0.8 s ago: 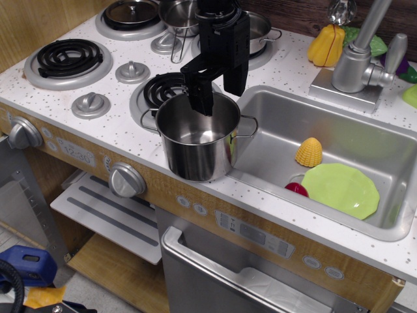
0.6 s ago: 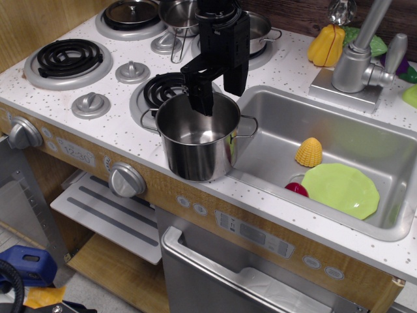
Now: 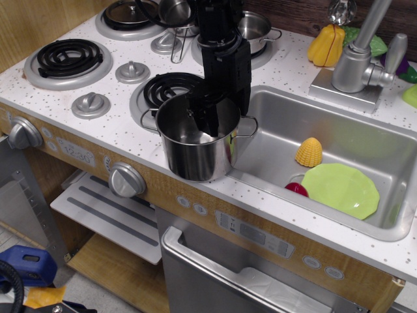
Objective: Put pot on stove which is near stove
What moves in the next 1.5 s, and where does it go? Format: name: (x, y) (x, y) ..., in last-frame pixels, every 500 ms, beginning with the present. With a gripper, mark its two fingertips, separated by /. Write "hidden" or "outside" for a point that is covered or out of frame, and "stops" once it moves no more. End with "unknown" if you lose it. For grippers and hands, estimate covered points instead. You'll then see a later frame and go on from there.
tall stainless steel pot: (199, 136) (198, 129) (190, 101) (182, 73)
black robot gripper: (210, 135)/(240, 115) (219, 124)/(230, 116) (214, 97)/(225, 91) (210, 69)/(220, 67)

